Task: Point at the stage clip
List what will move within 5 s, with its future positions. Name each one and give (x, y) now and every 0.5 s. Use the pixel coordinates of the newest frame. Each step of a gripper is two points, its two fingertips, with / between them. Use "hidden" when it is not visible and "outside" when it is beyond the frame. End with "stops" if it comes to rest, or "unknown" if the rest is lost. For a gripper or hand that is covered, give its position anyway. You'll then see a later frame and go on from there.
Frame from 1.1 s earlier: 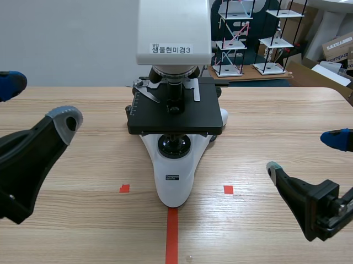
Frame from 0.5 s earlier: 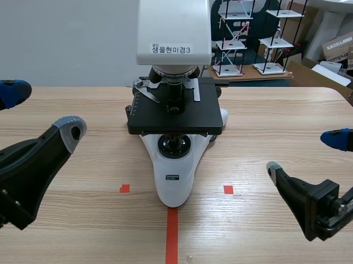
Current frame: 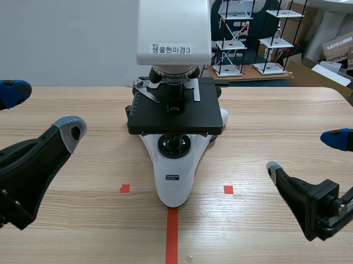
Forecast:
robot's left gripper: (31, 91)/(76, 119) (31, 91)/(76, 119) (31, 91)/(76, 119) (31, 91)/(76, 119) (41, 82)/(43, 83) (40, 82)/(40, 82) (74, 78)/(74, 78) (94, 67)/(94, 67) (103, 70)/(103, 70) stops

